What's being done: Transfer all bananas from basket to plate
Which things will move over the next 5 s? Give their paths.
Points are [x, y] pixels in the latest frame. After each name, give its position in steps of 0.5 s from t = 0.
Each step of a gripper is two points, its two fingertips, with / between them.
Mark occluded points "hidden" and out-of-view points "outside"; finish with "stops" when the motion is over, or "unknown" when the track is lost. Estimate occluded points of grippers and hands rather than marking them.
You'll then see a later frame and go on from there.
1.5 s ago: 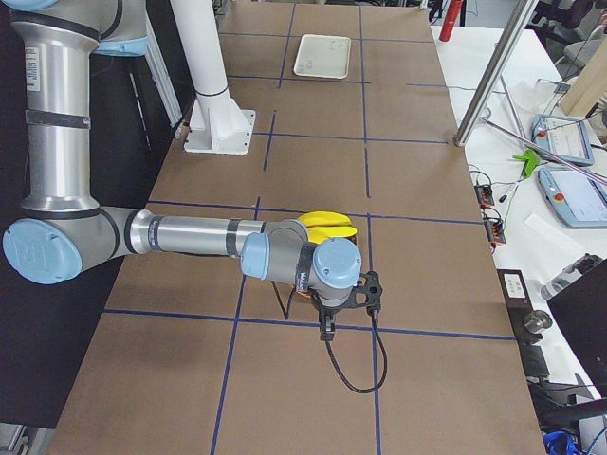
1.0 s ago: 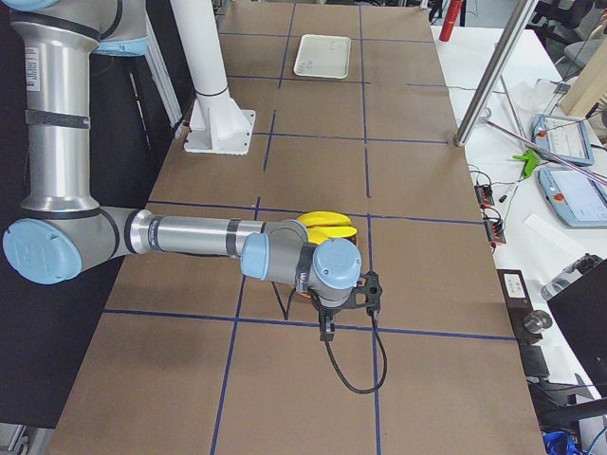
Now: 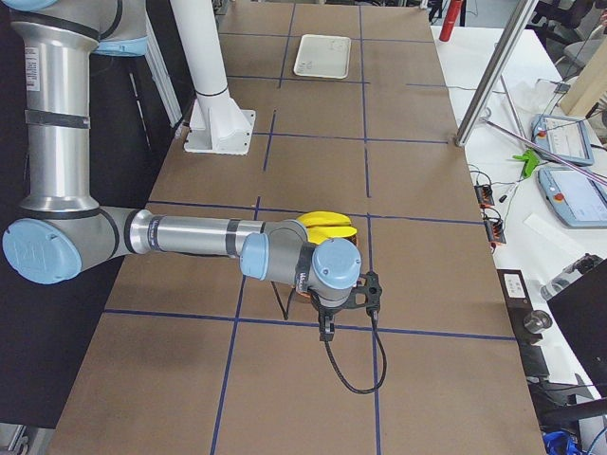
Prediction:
robot's right gripper: [324, 293]/[325, 329] [325, 292]/[325, 328] [336, 269]/[342, 303] [351, 227]/[365, 255] [346, 194]/[355, 219] [333, 186]/[340, 209] [320, 191]/[325, 213] [312, 200]/[316, 220] [310, 205]/[314, 224] [310, 208]/[313, 226] [311, 213]/[312, 220]

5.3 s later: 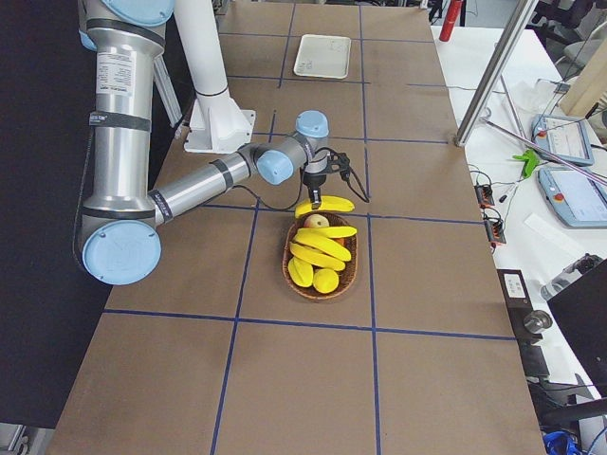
curved yellow banana: [324, 205] [341, 162] [349, 127] [340, 107] [333, 92] [331, 88] [330, 86] [330, 85] [333, 84] [335, 81] [333, 58]
robot's left gripper: outside outside/[348, 2] [359, 14]/[363, 18] [360, 45]/[366, 46] [357, 64]/[366, 62] [342, 82]/[352, 79] [331, 91]/[340, 89] [330, 92]/[336, 90] [331, 93]/[334, 92] [337, 89]/[340, 88] [348, 63]/[351, 63]
robot's right gripper: [313, 201]/[314, 209] [334, 151]/[334, 160] [336, 110]/[334, 120] [321, 91]/[320, 100] [316, 86]/[316, 94] [314, 82]/[314, 90] [314, 81]/[314, 90] [314, 81]/[314, 89] [314, 77]/[313, 90] [314, 68]/[313, 91] [323, 76]/[320, 99]

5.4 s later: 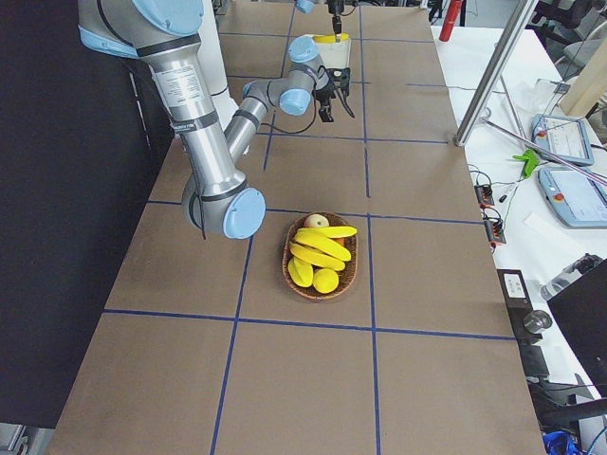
robot's left gripper: [334, 45]/[335, 46] [330, 41]/[331, 44] [331, 40]/[333, 44] [335, 41]/[339, 46] [341, 44]/[346, 46] stops
robot's right gripper: [333, 98]/[331, 120] [335, 106]/[334, 128] [335, 108]/[334, 130] [331, 135]/[331, 157] [316, 173]/[316, 199] [318, 209]/[313, 236] [316, 220]/[311, 244] [315, 225]/[312, 244] [315, 228]/[312, 245] [315, 231]/[311, 248] [314, 234]/[312, 246]

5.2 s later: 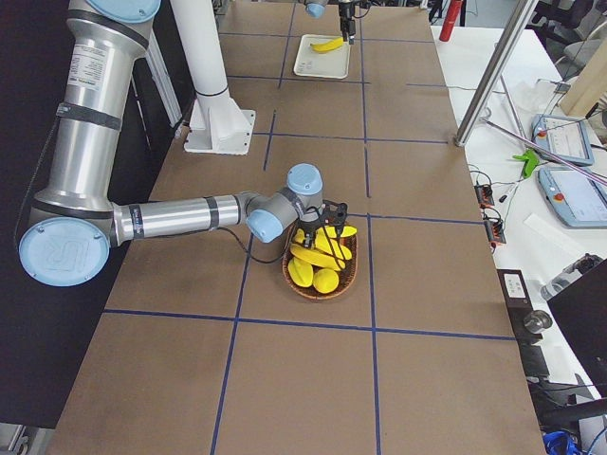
thick yellow banana: [325, 244] [339, 216] [350, 183] [352, 142] [335, 115] [325, 100] [322, 96] [319, 92] [319, 91] [321, 81] [323, 70]
robot's left gripper: [342, 45]/[348, 48] [342, 45]/[348, 48] [342, 45]/[348, 48] [344, 46]/[350, 48] [343, 58]/[351, 58] [339, 74]/[350, 72] [319, 90]/[329, 85] [312, 100]/[321, 95] [315, 103]/[319, 101] [316, 103]/[320, 101] [325, 97]/[328, 96]
robot's right gripper: [314, 235]/[312, 245] [326, 219]/[324, 230] [337, 175]/[336, 187] [340, 129]/[339, 139] [315, 98]/[315, 107] [303, 89]/[303, 98] [303, 87]/[303, 96] [303, 86]/[303, 96] [303, 84]/[303, 93] [302, 78]/[302, 99] [302, 82]/[302, 106]

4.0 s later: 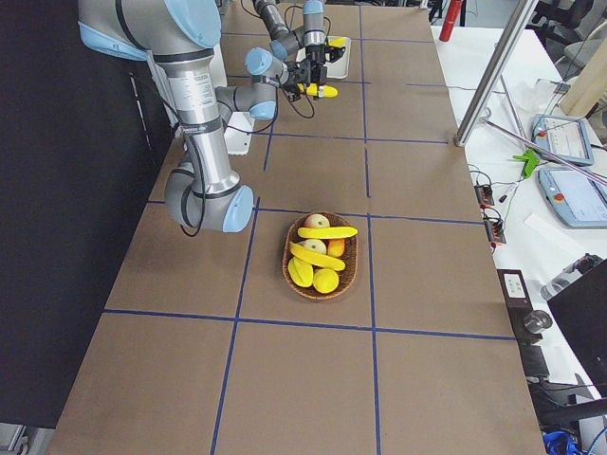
thick yellow banana: [319, 91] [321, 80] [323, 69] [325, 59] [321, 48] [321, 50] [321, 54] stops
robot's left gripper: [315, 103]/[319, 101] [317, 102]/[320, 101] [326, 95]/[329, 94] [328, 70]/[329, 71] [320, 56]/[321, 58] [321, 50]/[322, 56] [330, 45]/[332, 52] [335, 45]/[337, 50] stops
robot's right gripper: [303, 84]/[303, 93] [302, 77]/[302, 99] [303, 85]/[303, 109] [317, 116]/[316, 140] [319, 144]/[320, 168] [317, 155]/[319, 179] [310, 184]/[315, 208] [301, 225]/[303, 251] [306, 241]/[298, 267] stops

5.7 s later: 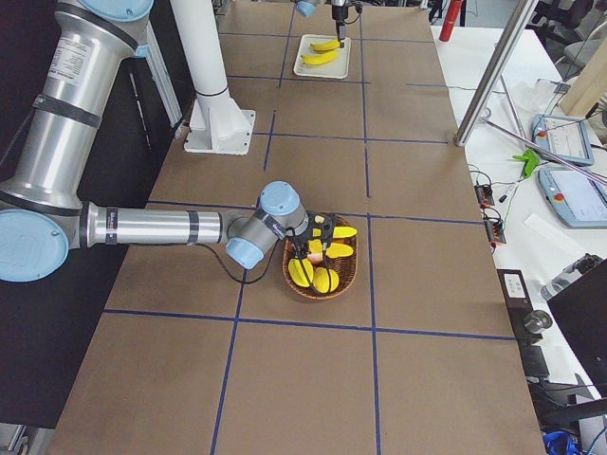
long yellow banana: [325, 248] [349, 205] [363, 167] [355, 140] [347, 113] [343, 100] [342, 100] [343, 92] [346, 84] [347, 75] [333, 58]
robot's left gripper: [337, 46]/[339, 51] [338, 47]/[340, 52] [346, 52]/[350, 56] [348, 66]/[357, 67] [346, 80]/[357, 77] [348, 95]/[361, 90] [347, 102]/[360, 99] [348, 107]/[352, 106] [350, 105]/[354, 104] [352, 82]/[356, 82] [338, 64]/[340, 65]
robot's right gripper: [311, 240]/[309, 252] [332, 214]/[332, 227] [353, 155]/[354, 166] [340, 111]/[341, 121] [332, 99]/[333, 109] [330, 98]/[331, 107] [329, 98]/[330, 107] [329, 97]/[330, 106] [327, 87]/[329, 107] [325, 87]/[328, 110] [330, 106]/[331, 129]

